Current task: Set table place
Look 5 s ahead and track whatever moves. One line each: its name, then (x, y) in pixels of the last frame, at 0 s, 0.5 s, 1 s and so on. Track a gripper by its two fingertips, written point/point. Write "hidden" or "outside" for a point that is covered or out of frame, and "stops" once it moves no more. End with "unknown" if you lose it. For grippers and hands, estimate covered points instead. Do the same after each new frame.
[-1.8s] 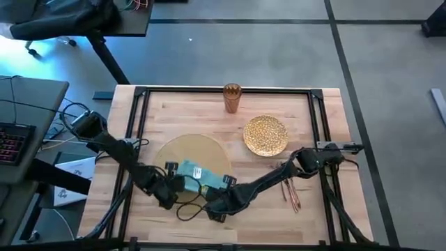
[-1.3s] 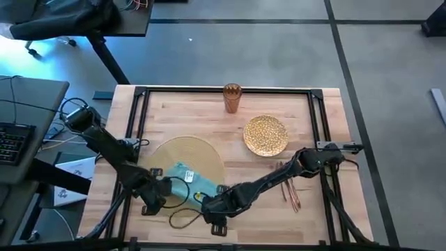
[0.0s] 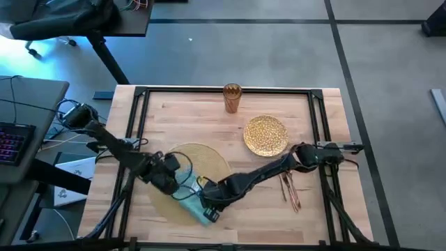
teal cloth napkin: (193, 195) (200, 198) (200, 194) (201, 194) (202, 195) (202, 195) (203, 195) stops
round woven placemat: (190, 184) (200, 180) stops
left gripper: (177, 177)/(178, 175) (183, 173)/(184, 172) (182, 170)/(186, 165) (170, 180)/(178, 168) (166, 185)/(174, 173) (167, 185)/(175, 172) (182, 184)/(190, 171) (195, 182)/(201, 170) (196, 180)/(200, 172) (197, 178)/(199, 174) (197, 179)/(199, 177)
right gripper: (207, 197)/(208, 195) (210, 209)/(211, 207) (208, 209)/(212, 201) (205, 193)/(210, 179) (199, 181)/(204, 168) (202, 186)/(207, 173) (220, 201)/(228, 188) (241, 212)/(252, 200) (249, 211)/(260, 201) stops

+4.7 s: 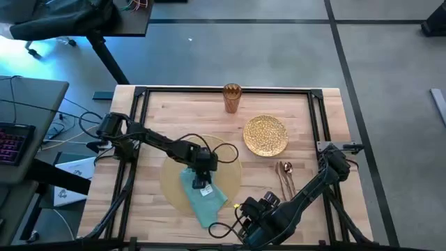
teal cloth napkin: (203, 196) (201, 200) (202, 193) (201, 188) (198, 192) (194, 195) (188, 200) (184, 202) stops
left gripper: (199, 176)/(200, 174) (197, 181)/(198, 179) (190, 176)/(191, 174) (184, 173)/(185, 171) (178, 182)/(179, 180) (172, 190)/(174, 188) (165, 197)/(167, 195) (162, 199)/(164, 197) (162, 199)/(164, 197) (163, 198)/(164, 196) (165, 194)/(166, 192)
right gripper: (250, 211)/(261, 200) (250, 211)/(261, 200) (242, 212)/(252, 200) (235, 211)/(242, 198) (226, 203)/(229, 190) (217, 196)/(217, 182) (211, 196)/(209, 182) (205, 199)/(206, 186) (201, 199)/(204, 186) (202, 197)/(203, 189) (201, 192)/(201, 190)

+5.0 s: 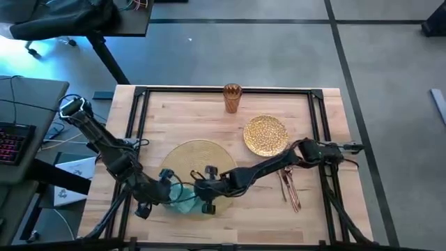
teal cloth napkin: (185, 199) (188, 155) (183, 177) (178, 193) (175, 199) (173, 202) (174, 202) (175, 202) (183, 197) (196, 190) (197, 190)
round woven placemat: (198, 178) (197, 179) (198, 180) (197, 181) (195, 183) (194, 185) (196, 184) (198, 184) (202, 180) (207, 174) (207, 174)
left gripper: (165, 194)/(166, 192) (166, 158)/(166, 155) (158, 183)/(158, 181) (152, 199)/(152, 197) (149, 203)/(150, 201) (148, 203)/(149, 200) (149, 198)/(151, 193) (151, 192)/(152, 187) (157, 186)/(159, 178) (163, 188)/(167, 177) (166, 204)/(172, 190)
right gripper: (201, 192)/(201, 190) (208, 155)/(208, 153) (207, 185)/(207, 183) (205, 205)/(205, 203) (203, 210)/(203, 208) (201, 209)/(201, 207) (200, 200)/(201, 198) (200, 190)/(200, 188) (204, 179)/(205, 175) (213, 168)/(215, 159) (223, 178)/(226, 165)

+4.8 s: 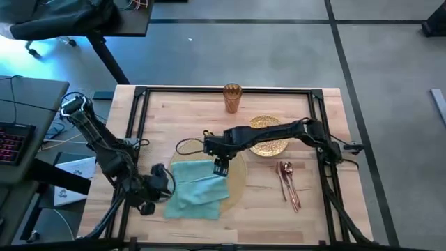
left gripper: (161, 200)/(167, 186) (174, 209)/(179, 197) (171, 202)/(174, 193) (168, 194)/(169, 189) (166, 190)/(166, 187) (165, 191)/(166, 186) (165, 192)/(165, 186) (163, 196)/(165, 186) (161, 202)/(164, 187) (159, 209)/(163, 194) (157, 211)/(161, 197)
right gripper: (216, 166)/(219, 153) (233, 196)/(236, 182) (230, 198)/(232, 184) (227, 201)/(228, 187) (223, 202)/(223, 189) (219, 202)/(219, 192) (214, 202)/(214, 195) (214, 203)/(214, 197) (214, 204)/(215, 200) (215, 209)/(218, 200) (213, 213)/(217, 202)

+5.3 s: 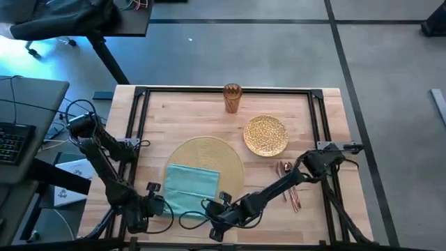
teal cloth napkin: (190, 192) (189, 193) (189, 194) (189, 194) (189, 196) (187, 199) (184, 201) stops
round woven placemat: (205, 175) (205, 175) (205, 175) (205, 175) (204, 178) (200, 180) (197, 182) stops
left gripper: (157, 211)/(161, 197) (158, 201)/(160, 186) (162, 195)/(166, 181) (166, 192)/(168, 185) (166, 192)/(167, 188) (163, 194)/(164, 191) (161, 195)/(162, 192) stops
right gripper: (212, 215)/(216, 204) (212, 211)/(217, 198) (210, 202)/(214, 188) (213, 198)/(213, 189) (214, 195)/(214, 192) (212, 195)/(212, 193) (209, 197)/(209, 195) stops

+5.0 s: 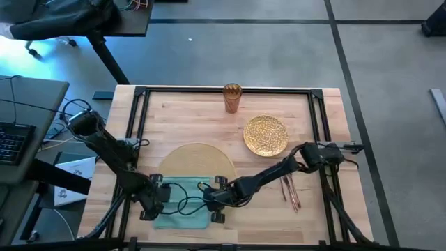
left gripper: (160, 197)/(160, 195) (156, 199)/(158, 194) (153, 204)/(156, 194) (151, 213)/(155, 199) (149, 216)/(153, 202) (148, 216)/(152, 205) (148, 215)/(150, 211) (152, 216)/(153, 212) (154, 217)/(155, 214) (156, 219)/(156, 215) (157, 220)/(158, 217)
right gripper: (210, 198)/(210, 196) (207, 199)/(207, 194) (205, 202)/(206, 192) (208, 217)/(204, 204) (208, 220)/(201, 208) (206, 220)/(199, 210) (197, 214)/(194, 211) (195, 210)/(194, 207) (195, 207)/(194, 205) (199, 213)/(199, 210) (203, 219)/(203, 216)

